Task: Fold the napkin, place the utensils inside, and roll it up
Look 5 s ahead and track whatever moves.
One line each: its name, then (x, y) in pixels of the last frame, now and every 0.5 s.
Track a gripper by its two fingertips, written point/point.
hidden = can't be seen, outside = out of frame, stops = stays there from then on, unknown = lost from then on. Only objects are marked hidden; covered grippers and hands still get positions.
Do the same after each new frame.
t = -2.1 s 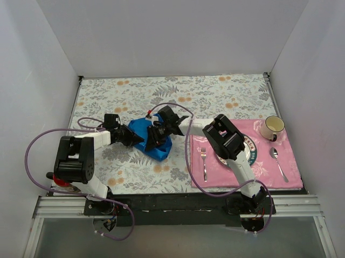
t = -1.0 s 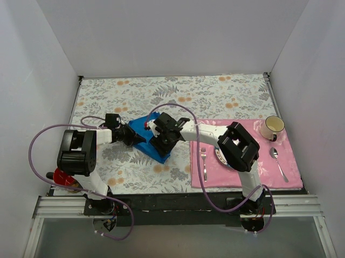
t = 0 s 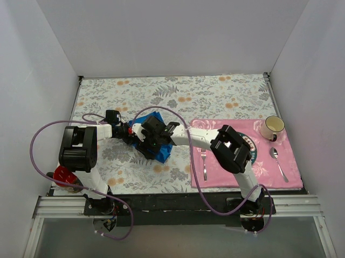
blue napkin: (151, 137) (151, 137) (147, 138) (145, 147) (145, 149) (145, 149) (145, 149) (145, 148) (144, 148) (140, 150) (143, 149)
robot's left gripper: (144, 140)/(144, 139) (143, 140)/(144, 140) (128, 127)/(134, 118) (121, 152)/(128, 139) (122, 160)/(129, 147) (129, 158)/(131, 155) (130, 157)/(131, 156) (130, 157)/(131, 156) (130, 157)/(131, 156) (119, 151)/(126, 144) (121, 150)/(127, 142)
robot's right gripper: (147, 157)/(151, 147) (148, 154)/(151, 148) (147, 153)/(148, 152) (143, 162)/(144, 161) (143, 164)/(143, 164) (141, 164)/(142, 164) (142, 157)/(148, 153) (142, 169)/(145, 154) (143, 163)/(143, 157) (142, 159)/(142, 159) (142, 162)/(142, 162)

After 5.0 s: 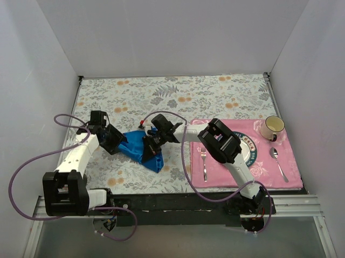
robot's left gripper: (121, 150)/(127, 142) (134, 151)/(137, 146) (134, 153)/(137, 148) (135, 151)/(138, 147) (136, 150)/(138, 146) (136, 149)/(139, 146) (136, 149)/(138, 146) (129, 148)/(136, 140) (115, 143)/(126, 130) (126, 154)/(134, 146) (129, 152)/(137, 145)
robot's right gripper: (142, 162)/(142, 162) (143, 163)/(144, 163) (147, 161)/(152, 159) (156, 161)/(161, 157) (160, 161)/(162, 160) (150, 155)/(157, 145) (142, 166)/(146, 154) (143, 160)/(144, 159) (142, 162)/(143, 161) (141, 167)/(142, 167) (142, 167)/(142, 167)

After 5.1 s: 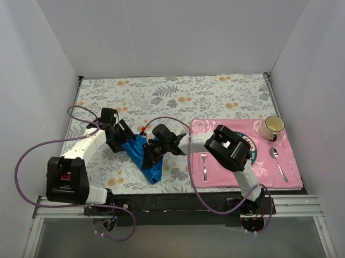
blue napkin: (144, 156) (147, 156) (150, 155) (153, 152) (152, 150) (152, 150) (153, 149) (153, 149) (154, 149) (153, 148) (150, 149)
robot's left gripper: (124, 149)/(135, 140) (135, 139)/(136, 138) (139, 139)/(140, 138) (139, 142)/(139, 142) (139, 141)/(139, 140) (139, 141)/(140, 140) (140, 141)/(140, 140) (140, 141)/(140, 140) (140, 141)/(140, 140) (139, 141)/(139, 140) (122, 129)/(130, 121)
robot's right gripper: (142, 168)/(143, 168) (145, 168)/(146, 168) (149, 165)/(150, 165) (148, 161)/(152, 159) (150, 156)/(156, 151) (160, 164)/(164, 160) (160, 164)/(164, 161) (165, 171)/(171, 164) (146, 162)/(154, 147) (148, 160)/(153, 153) (149, 157)/(150, 156)

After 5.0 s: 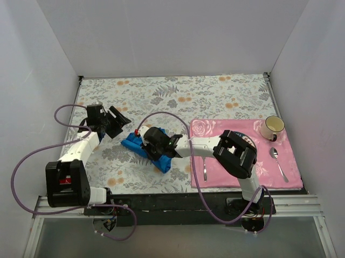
blue napkin: (150, 149) (152, 148) (153, 148) (153, 148) (153, 147) (154, 146) (149, 144) (153, 143) (155, 144) (157, 145) (158, 146)
robot's left gripper: (123, 130)/(130, 121) (138, 146)/(140, 142) (141, 143)/(142, 140) (138, 142)/(139, 140) (139, 139)/(140, 138) (139, 139)/(140, 138) (129, 130)/(136, 123) (142, 135)/(146, 130) (143, 138)/(148, 132) (146, 144)/(147, 140) (148, 142)/(149, 139)
robot's right gripper: (149, 157)/(150, 156) (150, 157)/(151, 157) (151, 158)/(153, 159) (151, 153)/(157, 152) (154, 161)/(160, 148) (152, 155)/(157, 143) (152, 151)/(153, 149) (152, 151)/(154, 150) (155, 152)/(156, 152) (156, 152)/(156, 152) (154, 151)/(159, 150)

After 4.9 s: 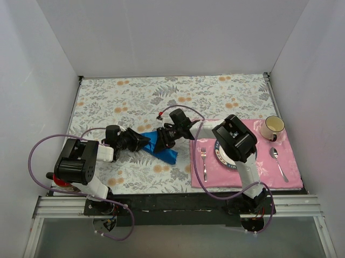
robot's left gripper: (148, 142)/(150, 139) (148, 141)/(149, 138) (146, 139)/(150, 133) (130, 125)/(139, 113) (117, 133)/(125, 119) (117, 137)/(125, 123) (123, 140)/(132, 127) (141, 135)/(147, 124) (145, 135)/(150, 124) (146, 136)/(151, 125) (145, 130)/(150, 120)
robot's right gripper: (154, 152)/(157, 151) (167, 155)/(171, 153) (165, 156)/(174, 148) (149, 150)/(159, 138) (141, 151)/(149, 143) (145, 146)/(149, 144) (148, 143)/(149, 142) (153, 144)/(154, 144) (153, 142)/(154, 143) (153, 141)/(155, 142) (156, 140)/(165, 137)

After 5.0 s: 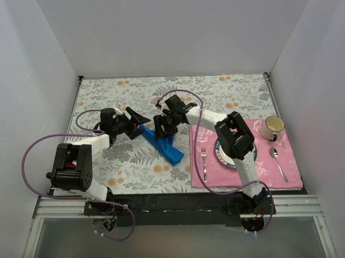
blue napkin: (163, 145) (163, 145) (164, 144) (163, 144) (160, 144) (158, 144) (155, 144) (159, 145) (163, 141) (164, 140) (165, 139)
robot's left gripper: (144, 130)/(150, 120) (148, 132)/(153, 122) (148, 131)/(154, 120) (142, 126)/(148, 112) (129, 131)/(135, 116) (127, 133)/(134, 117) (130, 130)/(138, 116) (147, 129)/(152, 117) (150, 131)/(156, 119) (151, 128)/(156, 116) (151, 127)/(157, 116)
robot's right gripper: (155, 139)/(164, 137) (160, 152)/(169, 145) (167, 150)/(174, 145) (150, 145)/(161, 133) (157, 144)/(165, 135) (160, 141)/(162, 139) (150, 145)/(152, 144) (154, 143)/(156, 144) (157, 139)/(158, 140) (161, 134)/(168, 132) (173, 143)/(180, 139)

